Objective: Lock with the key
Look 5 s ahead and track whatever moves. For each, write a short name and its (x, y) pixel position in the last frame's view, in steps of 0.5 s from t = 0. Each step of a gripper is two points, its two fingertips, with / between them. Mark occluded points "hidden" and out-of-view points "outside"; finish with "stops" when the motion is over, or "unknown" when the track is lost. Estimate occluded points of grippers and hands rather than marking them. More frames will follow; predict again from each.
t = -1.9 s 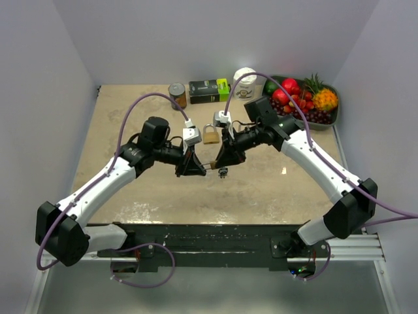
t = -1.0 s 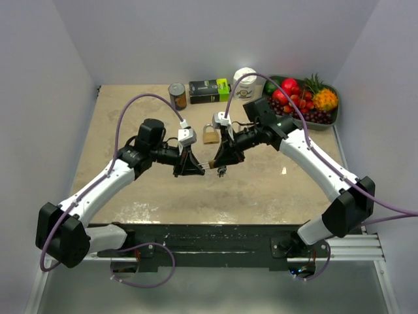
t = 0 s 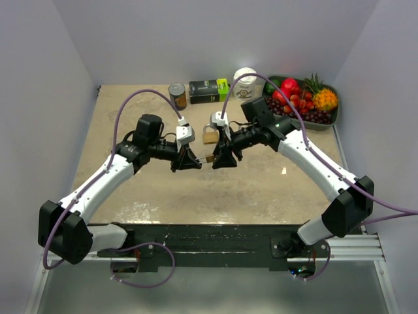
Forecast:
small brass padlock: (206, 160) (204, 162) (197, 159) (175, 148) (165, 144) (165, 142) (164, 138) (164, 141) (165, 144) (165, 146) (165, 148)
key with dark figurine keychain: hidden (216, 168) (218, 166) (216, 154) (198, 149) (190, 147) (189, 147) (188, 146) (190, 147) (190, 145) (191, 143)
robot's left gripper: (201, 165)/(201, 165) (200, 167)/(200, 167) (192, 165)/(192, 165) (170, 154)/(170, 155) (162, 153)/(163, 153) (163, 151)/(163, 151) (162, 147)/(163, 147) (162, 150)/(163, 150) (162, 152)/(162, 152) (162, 155)/(162, 156) (162, 156)/(163, 157)
robot's right gripper: (213, 167)/(212, 157) (215, 164)/(215, 162) (221, 160)/(221, 159) (214, 148)/(214, 147) (197, 146)/(197, 146) (191, 142)/(191, 142) (190, 142)/(190, 142) (188, 143)/(189, 142) (190, 143)/(190, 143) (194, 137)/(194, 137) (194, 136)/(195, 136)

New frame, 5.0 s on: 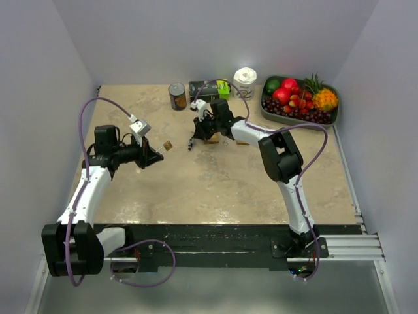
small brass padlock: (165, 148) (166, 150) (170, 154) (176, 159) (175, 156) (184, 116) (170, 112) (166, 112) (164, 112) (164, 124) (167, 139)
robot's left gripper: (162, 156)/(163, 157) (162, 157)/(163, 157) (163, 158)/(163, 159) (172, 164)/(172, 164) (170, 155)/(172, 165) (145, 126)/(156, 121) (160, 119)/(165, 110) (169, 117)/(172, 112) (168, 116)/(171, 113) (163, 123)/(169, 122) (167, 142)/(173, 142)
robot's right gripper: (194, 136)/(195, 136) (191, 139)/(197, 132) (185, 150)/(187, 130) (182, 165)/(181, 154) (180, 158)/(180, 156) (188, 119)/(189, 118) (172, 118)/(173, 117) (169, 119)/(170, 118) (163, 126)/(174, 117) (205, 128)/(221, 117) (226, 133)/(243, 122)

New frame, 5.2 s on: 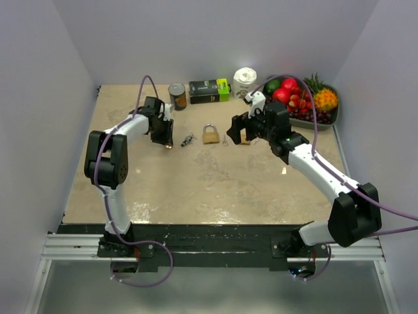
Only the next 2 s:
robot's left gripper: (166, 144)/(172, 144) (166, 141)/(172, 142) (162, 139)/(177, 141) (157, 111)/(176, 119) (161, 134)/(178, 146)
robot's right gripper: (228, 132)/(245, 122) (231, 130)/(249, 120) (233, 129)/(251, 120) (239, 123)/(259, 115) (252, 133)/(273, 127)

